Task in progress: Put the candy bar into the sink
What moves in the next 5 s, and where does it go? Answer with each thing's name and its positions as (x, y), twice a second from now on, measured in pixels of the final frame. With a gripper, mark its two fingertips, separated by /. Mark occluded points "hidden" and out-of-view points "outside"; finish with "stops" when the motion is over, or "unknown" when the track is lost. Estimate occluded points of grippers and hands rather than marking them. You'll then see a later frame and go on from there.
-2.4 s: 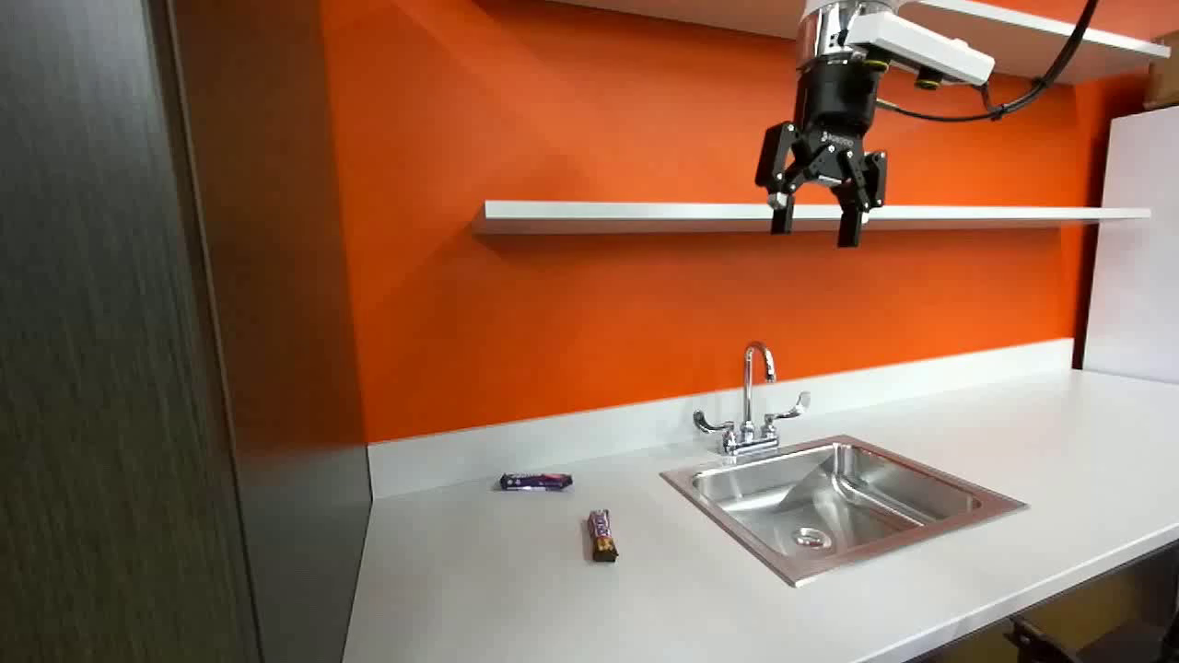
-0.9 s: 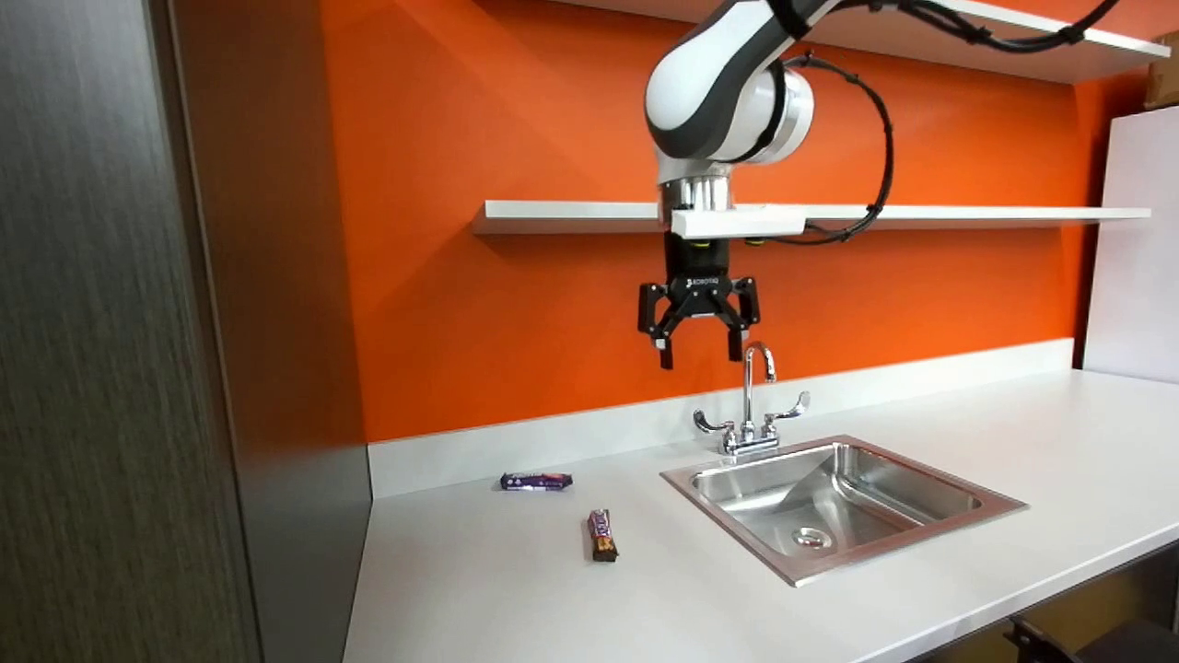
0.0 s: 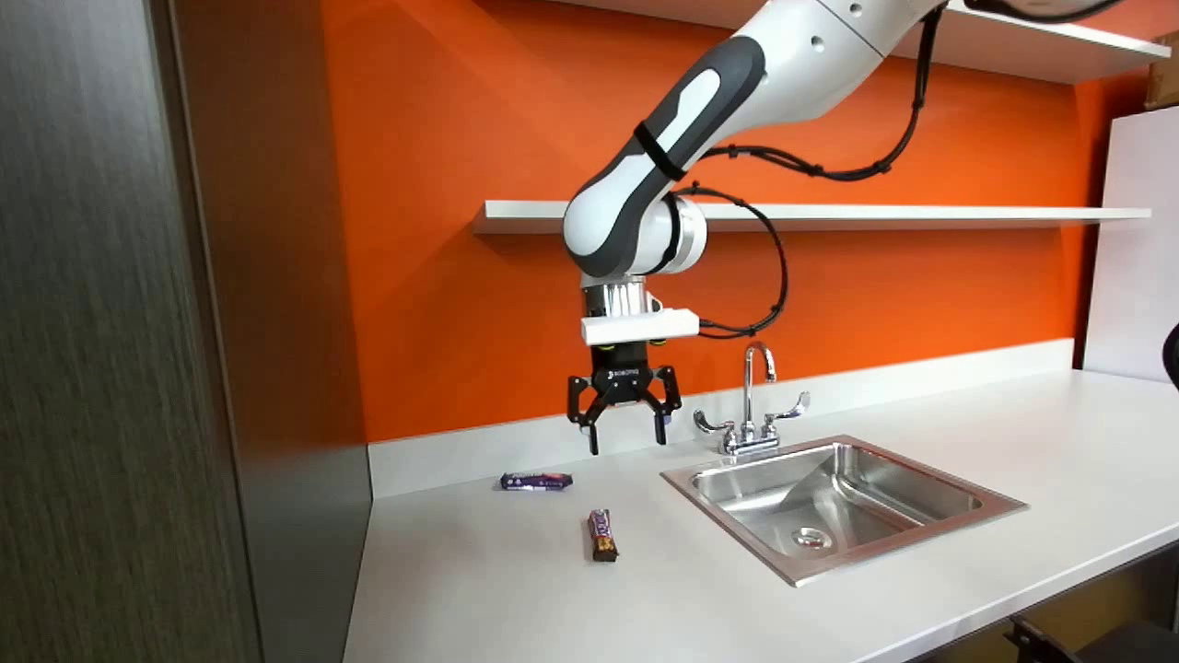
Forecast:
purple and orange candy bar: (601, 536) (601, 536) (601, 536) (601, 536) (601, 536) (601, 536) (601, 536) (601, 536) (603, 521) (606, 504) (610, 484)
gripper: (659, 442)/(599, 452) (640, 464)/(580, 475) (630, 486)/(572, 496) (626, 497)/(569, 507) (626, 508)/(570, 518) (629, 516)/(573, 526) (631, 519)/(576, 528) (630, 522)/(578, 531) (615, 530)/(593, 534) (610, 526)/(598, 528) (616, 484)/(605, 485)

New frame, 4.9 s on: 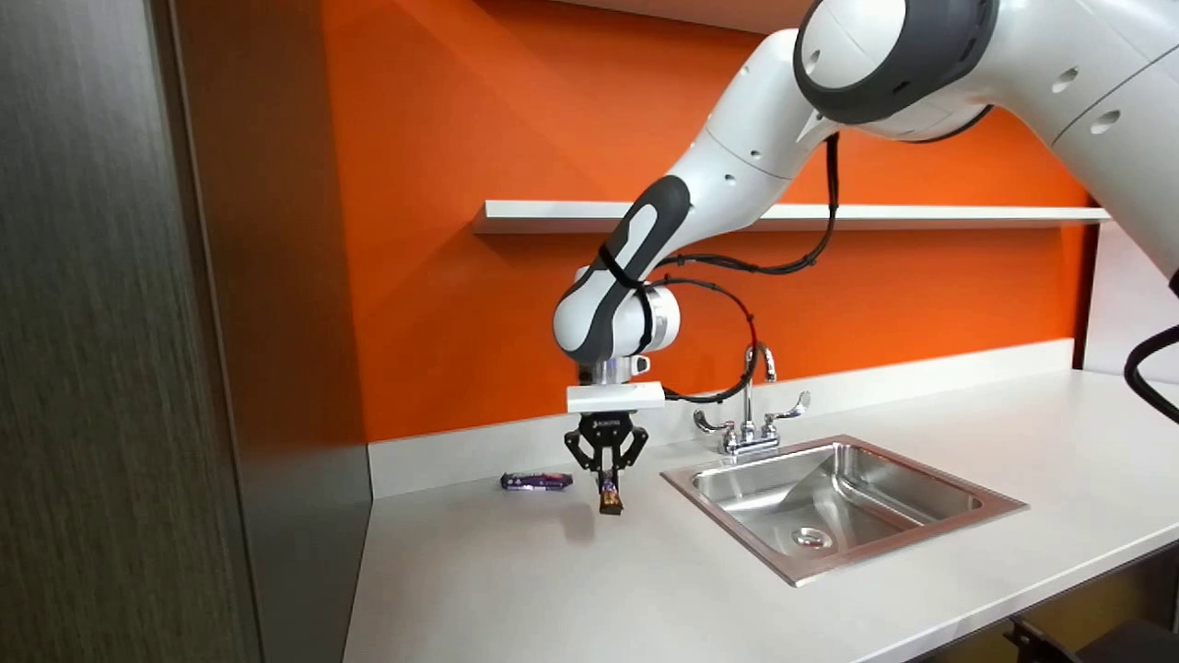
purple and orange candy bar: (608, 490) (655, 468) (730, 460) (777, 478) (791, 499) (795, 519) (798, 538) (801, 545) stops
gripper: (615, 490)/(603, 492) (652, 467)/(641, 467) (739, 463)/(728, 463) (793, 478)/(782, 478) (802, 514)/(790, 514) (805, 540)/(794, 539) (807, 551)/(796, 550) (815, 532)/(775, 530) (811, 486)/(758, 484) (826, 476)/(771, 480) (859, 455)/(802, 464)

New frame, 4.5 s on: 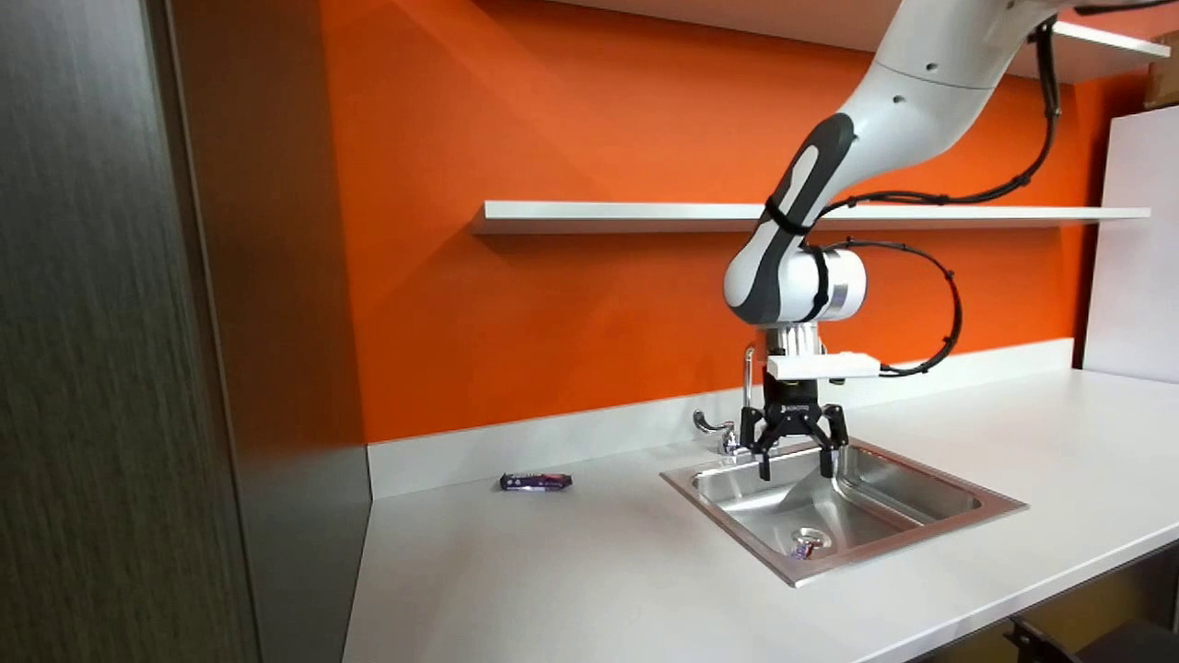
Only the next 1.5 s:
gripper: (824, 477)/(769, 480) (857, 457)/(799, 465) (875, 447)/(816, 455) (876, 448)/(817, 456)

